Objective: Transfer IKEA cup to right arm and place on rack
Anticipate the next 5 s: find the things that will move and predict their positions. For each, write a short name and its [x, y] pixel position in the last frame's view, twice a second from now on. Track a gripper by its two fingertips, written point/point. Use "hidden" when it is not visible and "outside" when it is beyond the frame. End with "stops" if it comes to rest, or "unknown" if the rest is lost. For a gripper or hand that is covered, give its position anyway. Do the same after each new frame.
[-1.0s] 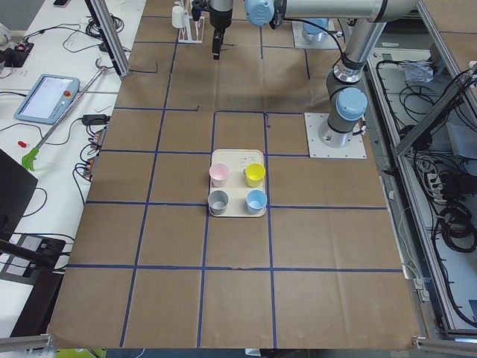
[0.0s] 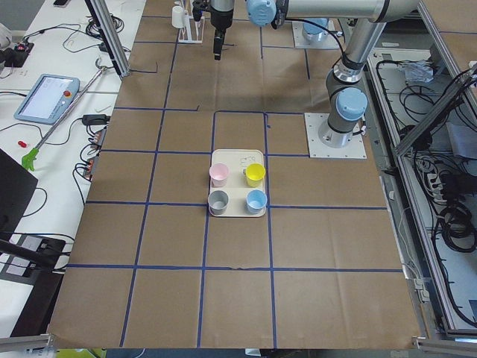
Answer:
robot's right gripper: outside outside outside outside [210, 3]/outside [225, 3]/outside outside outside stops

